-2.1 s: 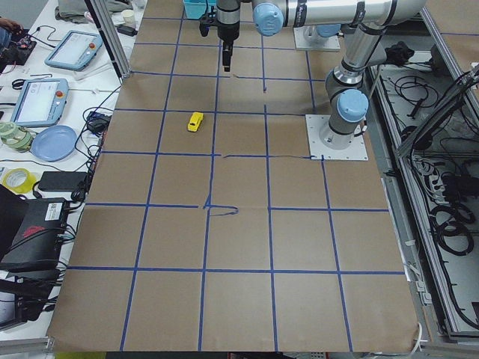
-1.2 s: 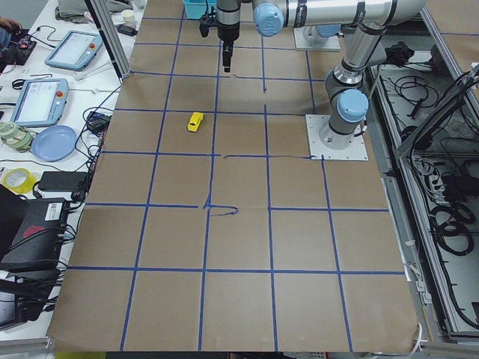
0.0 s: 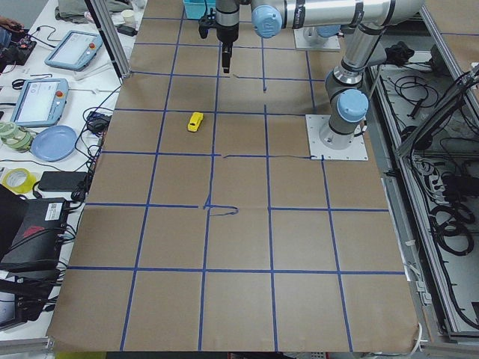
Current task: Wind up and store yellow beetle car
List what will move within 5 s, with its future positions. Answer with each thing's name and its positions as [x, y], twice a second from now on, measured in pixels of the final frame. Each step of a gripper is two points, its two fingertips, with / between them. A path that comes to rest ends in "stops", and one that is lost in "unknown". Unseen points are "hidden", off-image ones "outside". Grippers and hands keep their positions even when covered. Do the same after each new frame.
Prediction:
robot's left gripper: [227, 73]/[229, 58] [227, 75]/[229, 60] [227, 76]/[228, 61] [226, 80]/[224, 65] [219, 88]/[210, 74] [217, 97]/[202, 88] [213, 108]/[197, 102] [209, 117]/[193, 111] [205, 120]/[189, 113] [202, 122]/[187, 116] [199, 119]/[191, 116]

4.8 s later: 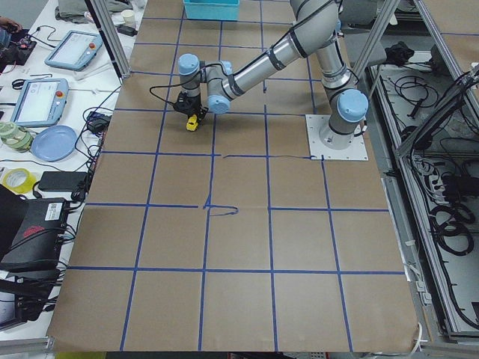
yellow toy beetle car: [194, 121] [195, 116] [197, 110] [198, 107] [199, 110] [199, 113] [198, 118] [197, 122] [197, 123] [196, 124] [197, 114]
robot's left gripper: [199, 122]/[191, 119] [198, 111]/[190, 109] [201, 103]/[193, 102] [203, 104]/[195, 104] [204, 107]/[195, 107] [202, 112]/[194, 112] [202, 117]/[193, 117] [202, 120]/[194, 120] [202, 124]/[193, 124] [201, 126]/[192, 126] [201, 124]/[183, 122]

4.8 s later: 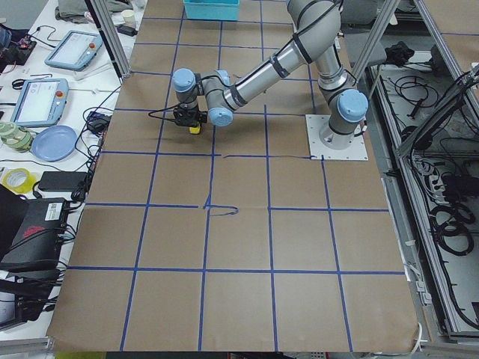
yellow toy beetle car: [195, 125] [199, 96] hidden hidden hidden hidden hidden [210, 25] stops
robot's left gripper: [200, 125]/[187, 124] [199, 121]/[181, 119] [192, 111]/[179, 102] [196, 86]/[186, 72] [207, 69]/[201, 54] [211, 63]/[210, 47] [215, 60]/[216, 45] [219, 61]/[220, 46] [222, 61]/[223, 46] stops
robot's right gripper: outside outside outside outside outside outside [202, 3]/outside [203, 10]/[217, 6] [206, 17]/[221, 14] [206, 21]/[220, 20] [203, 24]/[217, 23]

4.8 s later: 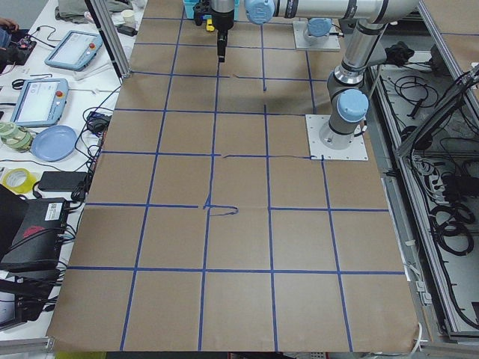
robot's right gripper: [203, 22]/[217, 22] [203, 24]/[215, 24] [206, 25]/[213, 25] [204, 16]/[211, 16] [202, 3]/[210, 3] outside outside outside outside outside outside

